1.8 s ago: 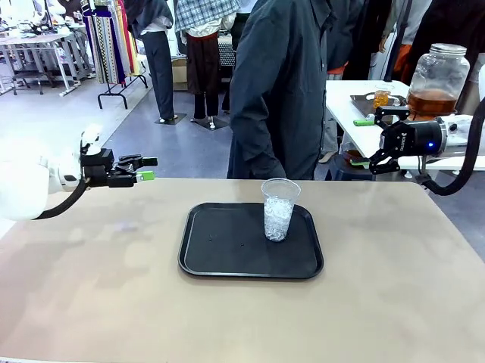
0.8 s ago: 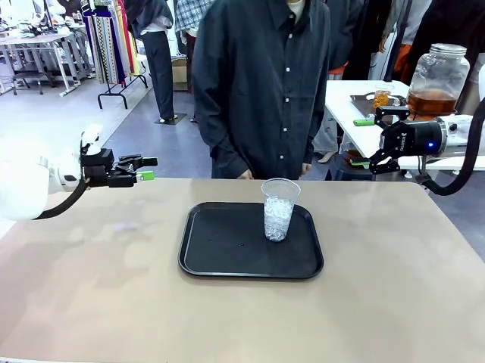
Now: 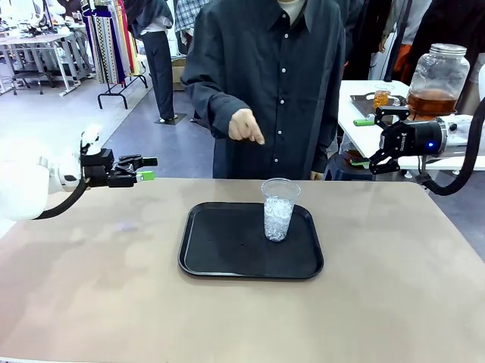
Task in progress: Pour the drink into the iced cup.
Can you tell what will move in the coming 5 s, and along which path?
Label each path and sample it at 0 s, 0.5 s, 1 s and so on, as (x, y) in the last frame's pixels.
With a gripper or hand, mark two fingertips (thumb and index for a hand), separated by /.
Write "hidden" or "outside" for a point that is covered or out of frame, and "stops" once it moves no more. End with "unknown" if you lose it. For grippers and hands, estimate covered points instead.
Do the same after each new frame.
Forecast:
hand on the left: (253, 138)/(263, 144) (269, 162)/(281, 181) (268, 163)/(280, 183) (267, 161)/(280, 182) (261, 162)/(274, 182) (263, 162)/(278, 181) stops
robot's right gripper: (352, 161)/(354, 124) (352, 161)/(354, 124) (352, 161)/(354, 124) (352, 161)/(354, 124) (349, 154)/(356, 125) (349, 147)/(357, 130) (347, 147)/(356, 132) (334, 161)/(343, 173) (328, 178)/(335, 199) (328, 178)/(336, 199) (308, 191)/(313, 212)

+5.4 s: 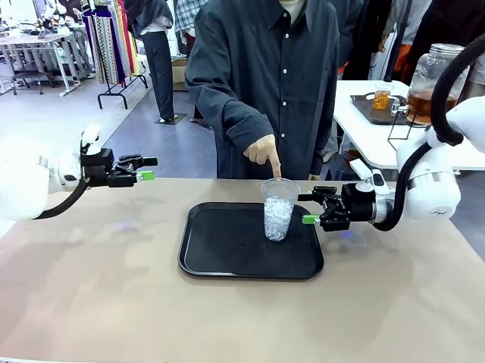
clear plastic cup with ice: (279, 209) (279, 209) (279, 209) (279, 209) (279, 209) (278, 209) (277, 209) (276, 206) (278, 164) (279, 142) (279, 141)
hand on the left: (264, 160)/(279, 180) (259, 161)/(271, 178) (231, 166)/(233, 175) (214, 169)/(210, 173) outside outside outside outside outside outside (240, 150)/(236, 155)
robot's right gripper: (297, 198)/(302, 219) (291, 201)/(296, 222) (285, 202)/(291, 223) (276, 202)/(282, 224) (269, 201)/(275, 221) (266, 204)/(271, 220) (266, 204)/(270, 219) (265, 204)/(269, 215) (267, 158)/(272, 168) (267, 132)/(271, 140) (266, 138)/(271, 146)

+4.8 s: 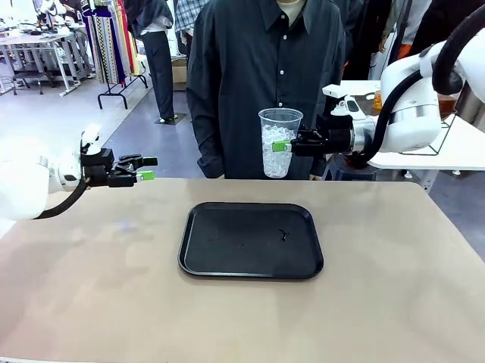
hand on the left: (224, 178)/(220, 184) (264, 108)/(259, 113) (289, 110)/(258, 125) (296, 114)/(274, 126) (297, 113)/(275, 120) (295, 113)/(274, 118) (293, 114)/(273, 118) (291, 114)/(272, 117) (290, 116)/(273, 117) (287, 118)/(272, 118) (299, 117)/(285, 120)
hand on the right: (311, 179)/(314, 183) (312, 179)/(317, 182) (315, 179)/(320, 182) (318, 178)/(322, 181) (320, 180)/(324, 183) (320, 181)/(324, 184) (320, 180)/(324, 183) (320, 180)/(324, 183) (319, 179)/(322, 182) (315, 178)/(319, 181) (312, 171)/(316, 175)
robot's right gripper: (266, 138)/(271, 145) (266, 138)/(271, 146) (266, 138)/(271, 146) (266, 138)/(271, 145) (267, 137)/(271, 145) (267, 137)/(271, 145) (282, 138)/(291, 150) (315, 157)/(325, 173) (343, 175)/(353, 195) (345, 178)/(355, 198) (345, 178)/(355, 198)

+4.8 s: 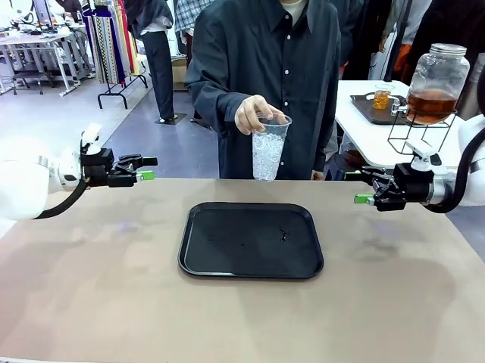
clear plastic cup with ice: (269, 146) (302, 137) (356, 126) (370, 123) (381, 127) stops
hand on the left: (286, 119)/(271, 119) (318, 113)/(307, 123) (378, 101)/(374, 113) (396, 101)/(393, 109) (406, 98)/(410, 93) (407, 99)/(411, 94) (408, 102)/(412, 98) stops
hand on the right: (312, 178)/(316, 181) (312, 161)/(316, 167) outside (366, 120)/(370, 115) (379, 124)/(387, 115) stops

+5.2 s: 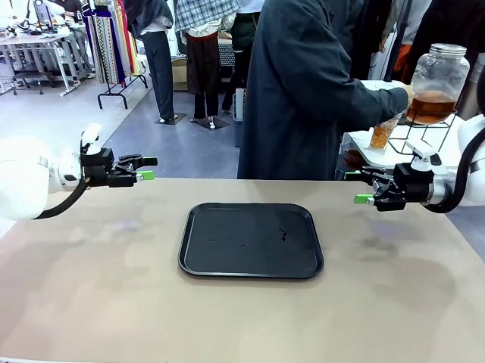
clear plastic cup with ice: (385, 127) (385, 127) (385, 127) (384, 127) (380, 127) (375, 128) (368, 121) (370, 104) (385, 92) (391, 99) (395, 104)
hand on the left: (408, 102)/(412, 98) (408, 102)/(412, 98) (406, 101)/(411, 96) (405, 98)/(409, 93) (407, 97)/(411, 92) (409, 96)/(414, 91) (402, 100)/(405, 101) (369, 128)/(368, 136) (335, 163)/(329, 170) (331, 167)/(325, 175) (324, 173)/(319, 180)
hand on the right: (380, 126)/(390, 116) (380, 126)/(390, 116) (380, 126)/(390, 116) (379, 124)/(388, 116) (376, 123)/(385, 115) (373, 122)/(382, 115) (367, 113)/(375, 108) (370, 96)/(376, 91) (385, 87)/(391, 80) (392, 95)/(396, 88) (377, 115)/(377, 112)

